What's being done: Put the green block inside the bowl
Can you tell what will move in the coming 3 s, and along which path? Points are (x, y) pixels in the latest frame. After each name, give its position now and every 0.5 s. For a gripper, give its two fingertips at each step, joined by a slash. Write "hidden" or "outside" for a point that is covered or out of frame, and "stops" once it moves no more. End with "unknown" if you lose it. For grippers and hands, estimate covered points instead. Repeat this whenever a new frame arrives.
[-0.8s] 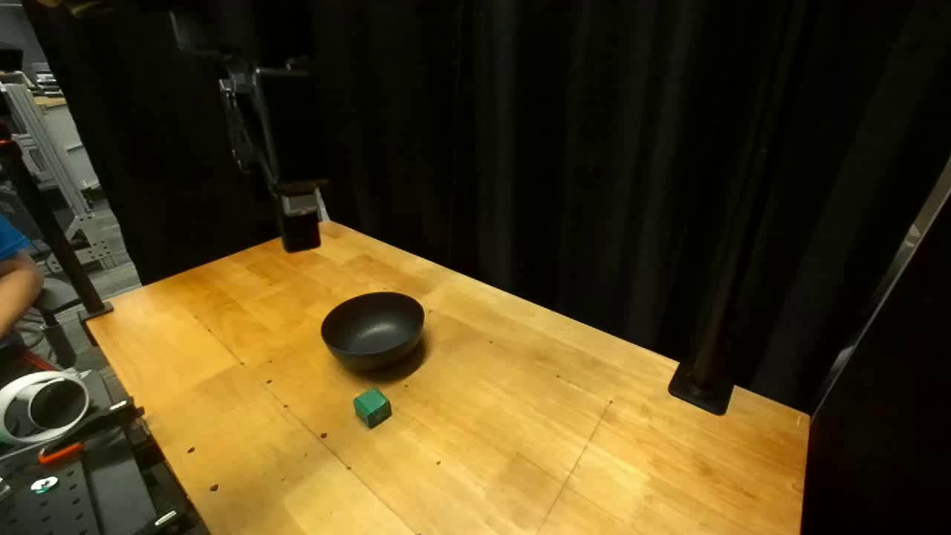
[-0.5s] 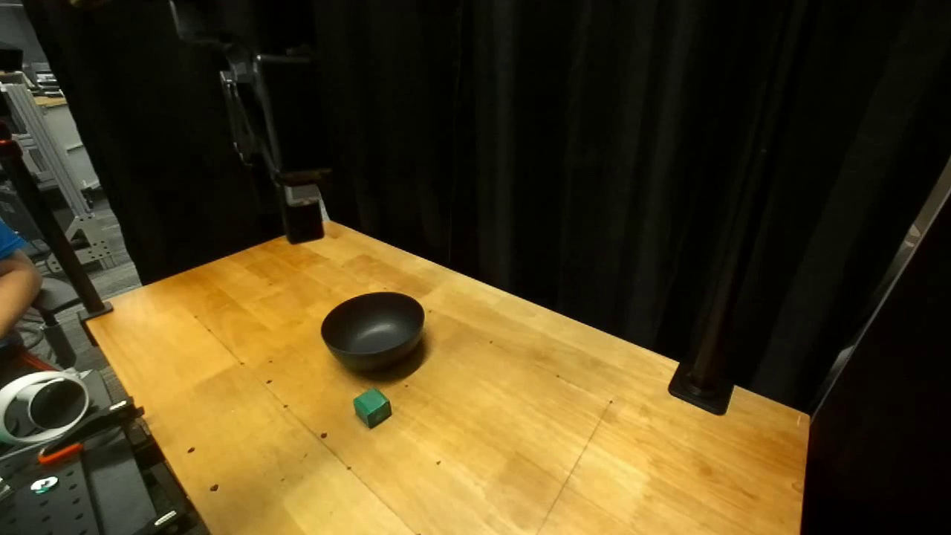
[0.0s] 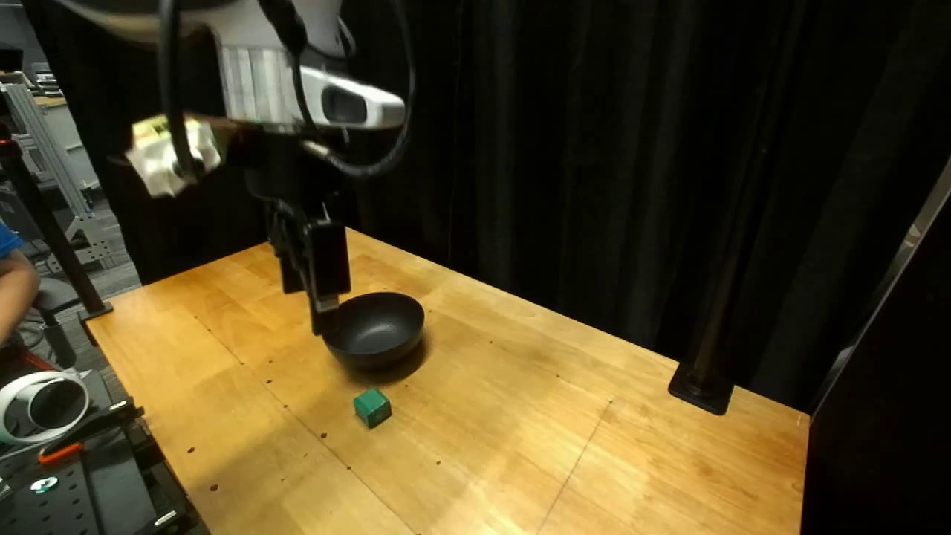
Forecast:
green block: (373, 407) (373, 407) (373, 407) (374, 408) (374, 409) (384, 377) (350, 319)
gripper: (326, 332)/(296, 296) (353, 393)/(327, 355) (365, 420)/(340, 383) (381, 416)/(363, 392) (385, 412)/(372, 394) (396, 385)/(383, 367) (363, 314)/(352, 298)

